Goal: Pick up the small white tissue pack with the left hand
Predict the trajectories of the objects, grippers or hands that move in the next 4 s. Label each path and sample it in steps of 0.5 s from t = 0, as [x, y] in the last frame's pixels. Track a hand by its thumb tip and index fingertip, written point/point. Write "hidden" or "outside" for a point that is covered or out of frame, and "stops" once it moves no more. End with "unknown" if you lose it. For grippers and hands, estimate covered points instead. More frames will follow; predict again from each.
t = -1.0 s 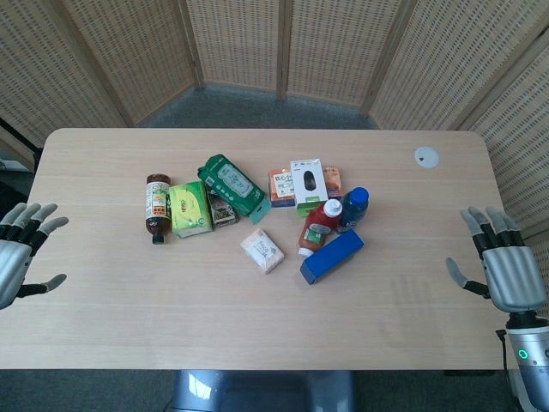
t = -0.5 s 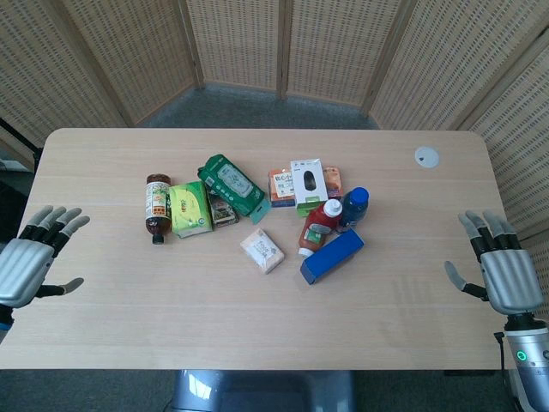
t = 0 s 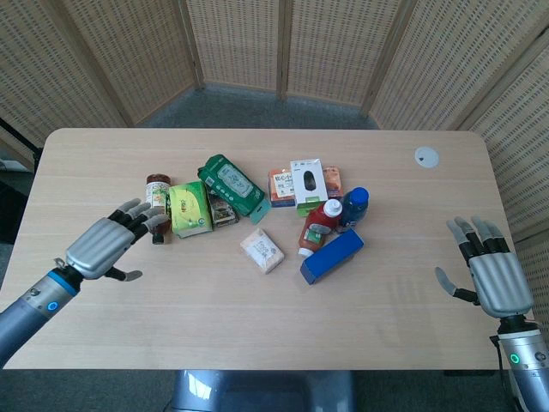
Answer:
small white tissue pack: [262, 251] [262, 251] [262, 251] [262, 251] [263, 256] [256, 253] [226, 221] [160, 199] [117, 206]
left robot hand: [142, 274]/[168, 217] [202, 272]/[238, 225] [230, 271]/[267, 229] [246, 275]/[277, 238] [252, 276]/[275, 248] [253, 270]/[268, 245] [224, 240]/[240, 206] [158, 222]/[172, 183] [118, 229]/[127, 189]
right robot hand: [437, 268]/[448, 221] [448, 268]/[462, 221] [455, 272]/[469, 225] [462, 274]/[478, 227] [468, 276]/[485, 231] [466, 276]/[481, 230] [455, 273]/[470, 226] [446, 269]/[459, 222] [440, 270]/[451, 222]

